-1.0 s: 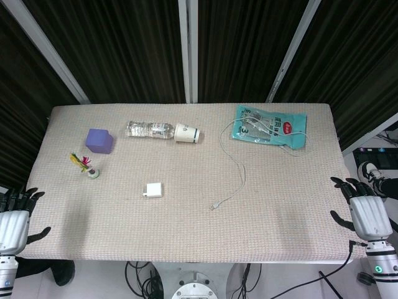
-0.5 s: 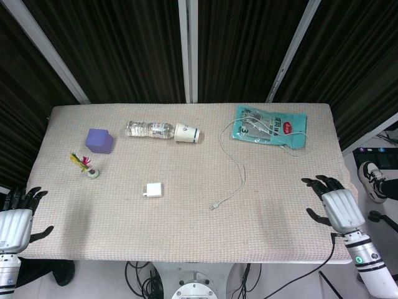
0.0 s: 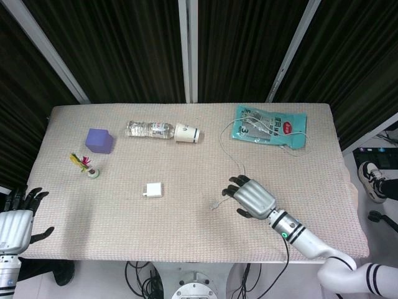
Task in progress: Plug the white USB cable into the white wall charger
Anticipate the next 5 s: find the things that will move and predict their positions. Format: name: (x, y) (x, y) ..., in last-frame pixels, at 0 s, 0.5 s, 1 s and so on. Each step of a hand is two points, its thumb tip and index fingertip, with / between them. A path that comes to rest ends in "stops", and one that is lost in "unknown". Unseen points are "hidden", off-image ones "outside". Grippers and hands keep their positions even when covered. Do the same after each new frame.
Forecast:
white wall charger: (154, 190) (154, 190) (154, 190) (154, 190) (154, 190) (154, 190) (154, 190) (154, 190) (154, 189) (154, 183) (154, 182)
white USB cable: (252, 148) (252, 148) (252, 148) (252, 148) (252, 148) (253, 147) (254, 144) (256, 142) stops
left robot hand: (54, 228)/(49, 192) (52, 230)/(47, 195) (53, 230)/(47, 195) (53, 230)/(46, 195) (52, 230)/(46, 194) (63, 221)/(61, 186) (109, 202)/(115, 170) (138, 200)/(145, 172) (151, 197)/(154, 176) (153, 191)/(152, 173) (151, 190)/(150, 173)
right robot hand: (238, 210)/(223, 194) (225, 209)/(214, 199) (218, 208)/(210, 201) (217, 207)/(211, 201) (217, 207)/(210, 202) (219, 202)/(213, 197) (228, 186)/(225, 181) (237, 177)/(234, 172) (240, 176)/(238, 171) (242, 175)/(240, 170) (244, 175)/(243, 170)

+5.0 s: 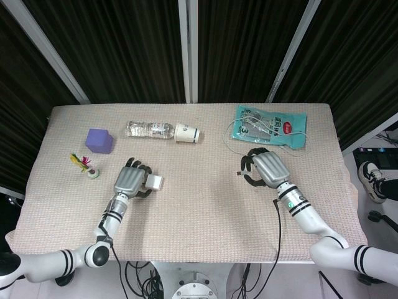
white wall charger: (154, 182) (155, 182) (159, 182) (163, 176) (168, 170) (171, 169) (172, 166) (172, 166) (171, 167) (165, 172) (157, 176)
white USB cable: (257, 141) (258, 141) (257, 141) (252, 143) (247, 142) (244, 141) (244, 141) (243, 141) (243, 141) (241, 143) (238, 146)
left robot hand: (151, 190)/(150, 173) (152, 189)/(152, 173) (156, 189)/(155, 174) (161, 183)/(160, 167) (167, 178)/(164, 162) (169, 177)/(167, 160) (170, 175)/(168, 158) (171, 174)/(168, 158) (171, 175)/(168, 158) (164, 180)/(162, 163) (143, 183)/(144, 160)
right robot hand: (244, 175)/(243, 170) (246, 175)/(244, 170) (245, 177)/(243, 171) (220, 182)/(217, 177) (198, 177)/(196, 172) (188, 171)/(186, 166) (185, 169)/(183, 164) (183, 169)/(181, 164) (182, 170)/(180, 165) (197, 178)/(191, 144) (230, 177)/(225, 136)

